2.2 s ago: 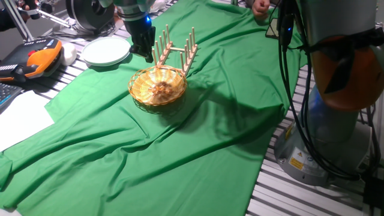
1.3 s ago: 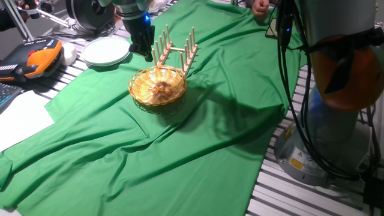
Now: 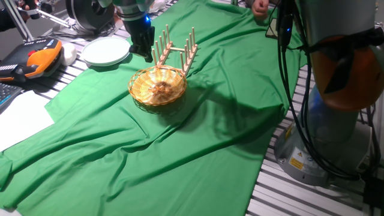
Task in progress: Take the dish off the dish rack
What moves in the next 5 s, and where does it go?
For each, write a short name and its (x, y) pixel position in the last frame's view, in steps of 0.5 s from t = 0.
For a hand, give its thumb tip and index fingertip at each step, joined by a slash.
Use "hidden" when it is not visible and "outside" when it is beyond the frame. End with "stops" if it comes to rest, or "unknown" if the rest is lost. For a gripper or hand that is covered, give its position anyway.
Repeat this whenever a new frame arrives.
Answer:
human hand on the right: (261, 13)/(263, 17) (260, 14)/(262, 19) (259, 14)/(261, 20) (262, 19)/(260, 25) (265, 21)/(267, 27) stops

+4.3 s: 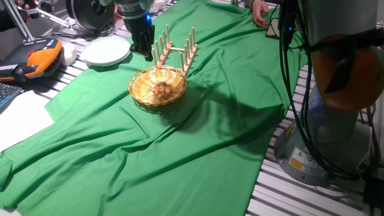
human hand on the right: (265, 22)/(268, 28) (266, 23)/(268, 28) (266, 21)/(268, 26) (267, 14)/(269, 18) (274, 8)/(277, 13) stops

